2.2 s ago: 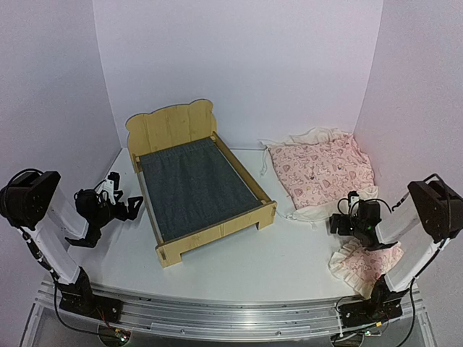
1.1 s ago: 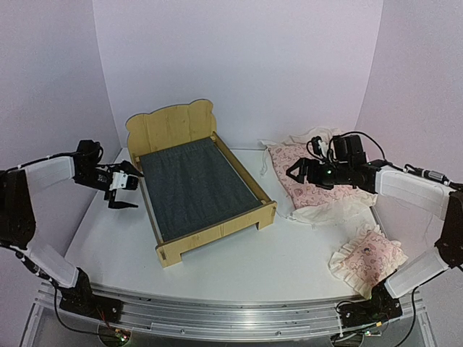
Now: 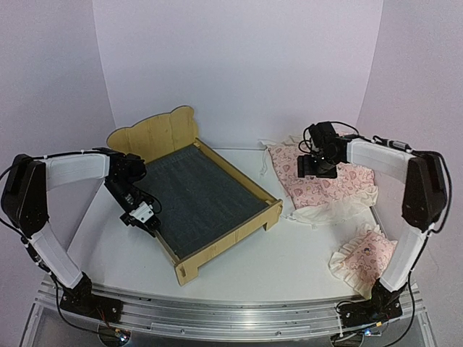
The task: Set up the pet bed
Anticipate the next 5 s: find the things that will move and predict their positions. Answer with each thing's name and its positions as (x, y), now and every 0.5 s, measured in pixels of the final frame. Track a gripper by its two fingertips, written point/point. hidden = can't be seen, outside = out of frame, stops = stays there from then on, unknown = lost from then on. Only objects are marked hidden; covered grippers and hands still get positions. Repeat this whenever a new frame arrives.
wooden pet bed frame: (192, 192) (190, 199) stops
large pink ruffled cushion: (320, 175) (320, 175) (311, 166) (277, 190) (255, 218) (255, 218) (253, 215) (245, 188) (236, 142) (211, 139) (197, 165)
robot's left gripper: (159, 232)/(155, 236) (176, 242)/(171, 249) (194, 188)/(189, 210) (173, 135)/(185, 139) (175, 184)/(180, 199) (190, 220)/(191, 241) (200, 227)/(202, 239) (197, 168)/(197, 168) (187, 90)/(187, 90) (160, 90)/(160, 90) (142, 123)/(143, 123)
robot's right gripper: (299, 173)/(321, 173) (298, 195)/(303, 195) (313, 135)/(313, 135) (199, 157)/(207, 157) (243, 168)/(268, 167) (317, 261)/(336, 260) (305, 257)/(313, 259) (298, 182)/(298, 182) (274, 96)/(274, 96) (229, 122)/(229, 122) (193, 196)/(193, 196)

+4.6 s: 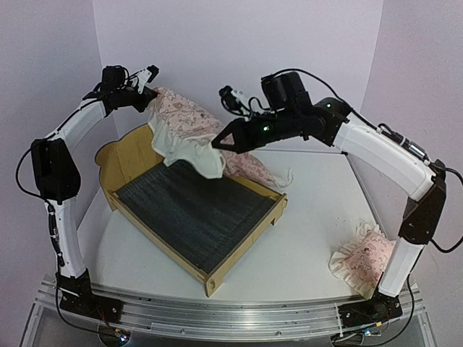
large pink ruffled cushion: (205, 140) (195, 172) (186, 199) (183, 201) (180, 204) (183, 207) stops
robot's left gripper: (157, 95)/(157, 95) (136, 132)/(136, 132) (116, 180)/(117, 180) (110, 163)/(110, 163) (101, 182)/(101, 182) (97, 169)/(104, 179) (130, 171)/(135, 183) (140, 180)/(146, 190) (145, 175)/(151, 186) (139, 131)/(150, 146) (111, 127)/(125, 141)
robot's right gripper: (214, 144)/(214, 144) (197, 208)/(197, 207) (202, 231)/(202, 231) (209, 218)/(209, 218) (203, 235)/(203, 235) (220, 209)/(236, 208) (278, 175)/(297, 182) (277, 185)/(277, 185) (287, 182)/(287, 183) (293, 183)/(305, 188) (279, 194)/(293, 200)

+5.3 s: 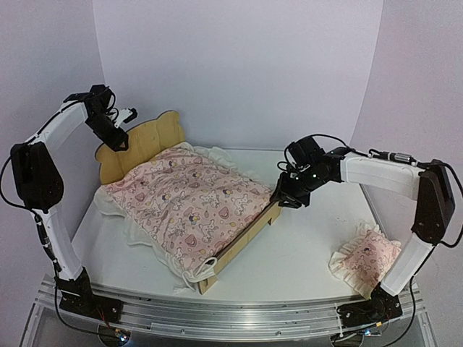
large pink ruffled cushion: (187, 207) (190, 204) (194, 203) (195, 203) (195, 203) (195, 203) (195, 203) (192, 200) (191, 199) (190, 198) (188, 196)
robot's left gripper: (117, 141)/(127, 149) (116, 157)/(126, 164) (111, 147)/(121, 160) (152, 117)/(157, 137) (231, 221)/(224, 242) (235, 233)/(229, 252) (229, 241)/(229, 241) (213, 221)/(213, 221) (203, 217)/(203, 217) (201, 215)/(201, 216) (194, 207)/(194, 207)
robot's right gripper: (271, 200)/(279, 204) (271, 188)/(276, 190) (267, 176)/(276, 181) (275, 188)/(285, 192) (273, 238)/(281, 239) (272, 234)/(277, 236) (272, 232)/(272, 232) (267, 219)/(272, 220) (239, 228)/(251, 226) (244, 224)/(245, 224) (259, 226)/(259, 226)

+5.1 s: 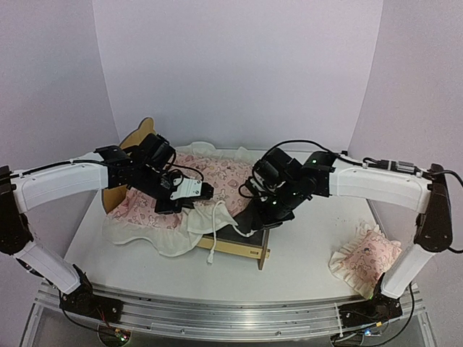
robot's left gripper: (193, 207)/(193, 207) (191, 212)/(191, 212) (195, 217)/(195, 217) (197, 217)/(197, 217) (193, 218)/(193, 218) (195, 220)/(195, 221) (193, 222)/(192, 228) (192, 223)/(192, 227) (206, 239)/(206, 239) (216, 239)/(216, 239) (226, 240)/(226, 240)
robot's right gripper: (253, 228)/(253, 228) (243, 241)/(243, 241) (238, 239)/(250, 237) (239, 238)/(247, 236) (237, 249)/(237, 249) (233, 257)/(237, 256) (232, 247)/(245, 243) (237, 238)/(245, 236) (266, 233)/(278, 231) (262, 227)/(275, 229) (268, 219)/(271, 220)

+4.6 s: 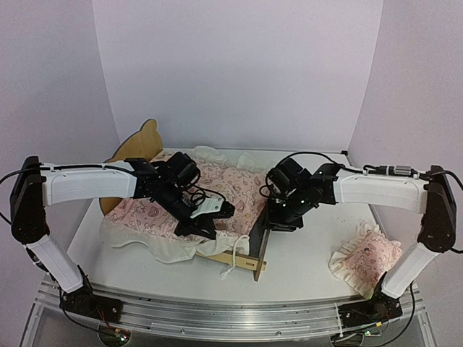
wooden pet bed frame: (187, 201) (185, 198) (184, 196) (184, 195) (184, 195) (184, 195) (184, 195) (184, 195) (184, 196) (189, 191) (192, 188)
large pink ruffled cushion: (190, 204) (189, 202) (190, 199) (190, 197) (191, 197) (192, 197) (193, 197) (194, 198) (194, 199) (197, 197) (200, 196)
robot's left gripper: (217, 239)/(217, 239) (227, 239)/(227, 239) (234, 222)/(230, 238) (205, 202)/(202, 225) (190, 207)/(187, 230) (180, 222)/(177, 240) (178, 223)/(176, 234) (179, 227)/(177, 236) (179, 232)/(178, 234) (186, 227)/(186, 228) (192, 220)/(192, 222)
robot's right gripper: (261, 227)/(272, 229) (267, 216)/(270, 217) (266, 205)/(274, 206) (274, 220)/(286, 217) (243, 255)/(256, 247) (239, 242)/(240, 241) (258, 225)/(259, 224) (269, 228)/(276, 229) (272, 249)/(282, 246) (244, 262)/(254, 254) (248, 242)/(264, 234)

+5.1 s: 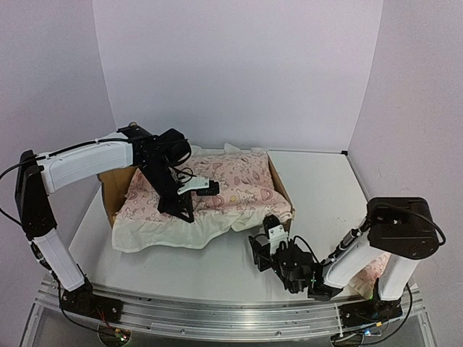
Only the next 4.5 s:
wooden pet bed frame: (193, 187) (194, 187) (191, 191) (190, 195) (190, 198) (189, 201) stops
large pink ruffled cushion: (200, 195) (201, 194) (201, 197) (200, 200) (200, 203) stops
robot's left gripper: (193, 219)/(192, 221) (194, 218)/(194, 220) (196, 217)/(196, 218) (189, 231)/(189, 233) (185, 212)/(181, 235) (142, 206)/(146, 230) (115, 214)/(123, 239) (122, 222)/(124, 233) (127, 211)/(127, 212) (124, 206)/(124, 206)
robot's right gripper: (250, 237)/(267, 230) (264, 221)/(266, 221) (269, 238)/(269, 237) (269, 262)/(270, 262) (273, 279)/(274, 278) (275, 288)/(284, 280) (262, 252)/(272, 248) (255, 249)/(267, 245) (257, 245)/(263, 243) (266, 239)/(266, 239)

